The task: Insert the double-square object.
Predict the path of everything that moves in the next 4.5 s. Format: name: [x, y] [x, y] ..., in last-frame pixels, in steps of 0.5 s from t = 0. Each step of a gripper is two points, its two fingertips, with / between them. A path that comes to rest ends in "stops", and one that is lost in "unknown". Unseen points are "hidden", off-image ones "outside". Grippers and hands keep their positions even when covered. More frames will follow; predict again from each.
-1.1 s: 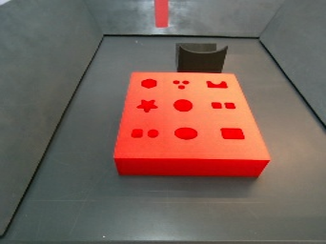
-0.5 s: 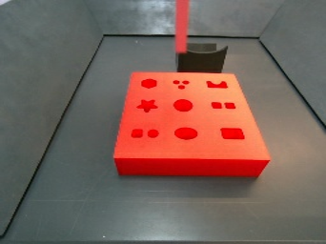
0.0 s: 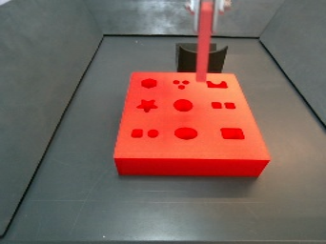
red double-square peg: [204, 40] [208, 51] [216, 57] [235, 71] [228, 73] [223, 73] [231, 74] [234, 79] [238, 79] [232, 80]
gripper: [217, 28]/[190, 29] [222, 43]/[197, 40] [230, 52]/[207, 47] [248, 64]/[227, 57] [236, 70]/[222, 61] [229, 69]/[220, 59] [234, 71]/[227, 59] [238, 76]/[233, 65] [240, 77]/[235, 66] [235, 78]/[230, 67]

